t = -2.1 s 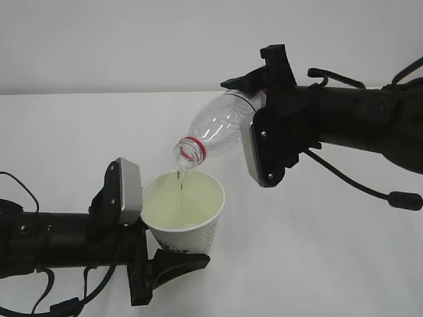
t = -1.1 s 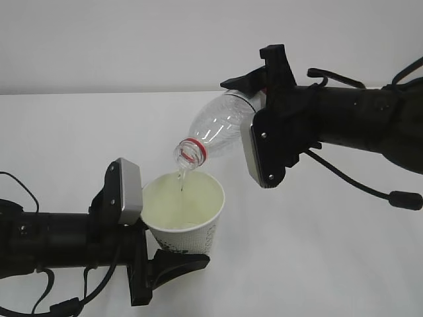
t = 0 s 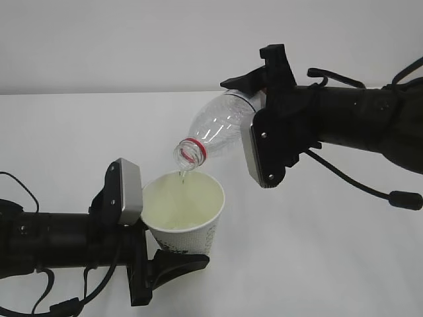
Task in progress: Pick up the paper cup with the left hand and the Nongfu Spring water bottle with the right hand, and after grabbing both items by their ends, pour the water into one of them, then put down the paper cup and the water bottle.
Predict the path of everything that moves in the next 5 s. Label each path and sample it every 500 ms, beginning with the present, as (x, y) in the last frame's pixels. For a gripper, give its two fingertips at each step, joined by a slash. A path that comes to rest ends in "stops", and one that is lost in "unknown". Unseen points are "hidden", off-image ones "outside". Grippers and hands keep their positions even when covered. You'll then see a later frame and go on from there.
robot's left gripper: (196, 223)/(204, 258) (196, 223)/(204, 258) (195, 224)/(204, 259) (195, 225)/(204, 260) (198, 228)/(205, 265) stops

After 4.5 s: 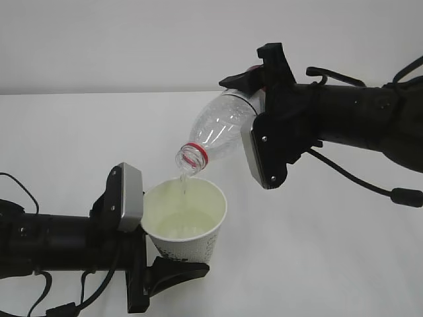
clear water bottle with red label: (235, 110) (235, 110) (234, 110) (233, 109) (232, 108) (231, 107) (230, 106) (230, 103) (231, 101) (232, 99) (234, 96)
robot's right gripper: (234, 118)/(225, 84) (234, 118)/(225, 84) (234, 117)/(225, 83) (233, 117)/(225, 83) (232, 115)/(223, 80) (232, 114)/(223, 80) (231, 113)/(222, 80) (230, 108)/(222, 74) (230, 108)/(222, 74) (230, 108)/(223, 72) (229, 107)/(224, 71)

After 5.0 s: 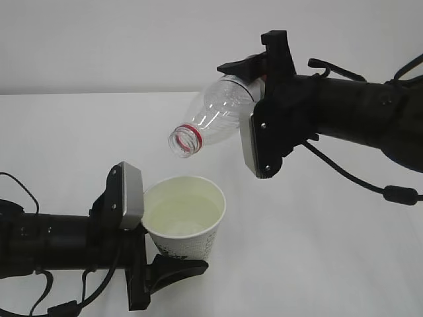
clear water bottle with red label: (234, 96) (239, 92) (242, 87) (247, 81) (255, 74) (265, 65) (275, 57) (287, 53) (291, 55) (304, 63) (327, 83)
robot's right gripper: (229, 107)/(224, 71) (228, 106)/(228, 67) (228, 103)/(233, 65) (229, 100)/(238, 61) (237, 89)/(253, 54) (242, 82)/(264, 51) (251, 75)/(277, 50) (264, 70)/(294, 50) (267, 72)/(297, 54) (279, 79)/(311, 63) (301, 100)/(335, 87)

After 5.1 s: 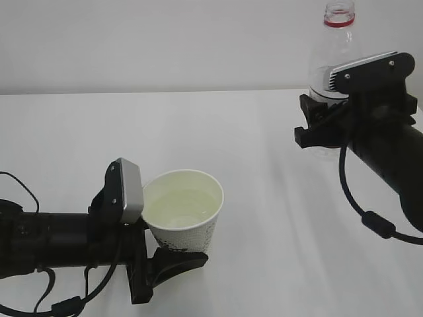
white paper cup: (182, 214) (182, 214) (181, 212) (181, 211) (181, 210) (180, 208) stops
clear water bottle with red label: (332, 87) (350, 101) (375, 102) (381, 107) (377, 118) (373, 126) (368, 126) (363, 126) stops
robot's left gripper: (193, 222)/(203, 256) (193, 222)/(203, 256) (193, 221)/(202, 254) (193, 220)/(202, 253) (192, 219)/(202, 252) (192, 218)/(202, 250) (191, 216)/(202, 248) stops
robot's right gripper: (305, 104)/(339, 92) (314, 121)/(347, 114) (350, 113)/(384, 108) (351, 120)/(384, 115) (351, 134)/(383, 131) (344, 133)/(376, 131) (336, 133)/(366, 130) (335, 133)/(365, 130) (331, 135)/(369, 130) (334, 132)/(372, 126) (341, 130)/(381, 124)

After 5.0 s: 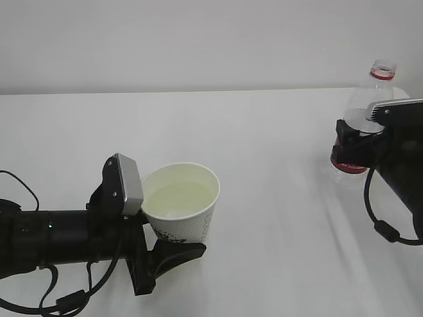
white paper cup: (179, 206) (179, 205) (176, 198) (165, 177) (154, 157) (139, 145) (124, 137) (96, 129) (65, 122) (39, 119) (24, 118)
robot's left gripper: (190, 215)/(201, 246) (190, 215)/(201, 246) (189, 210)/(201, 240) (181, 189)/(197, 213) (162, 170)/(183, 188) (146, 159)/(169, 173) (129, 152)/(154, 164) (98, 144)/(124, 153) (67, 140)/(95, 146) (41, 138)/(69, 141) (23, 138)/(53, 140)
robot's right gripper: (340, 129)/(381, 123) (343, 145)/(383, 139) (362, 139)/(407, 133) (370, 141)/(414, 134) (365, 141)/(408, 134) stops

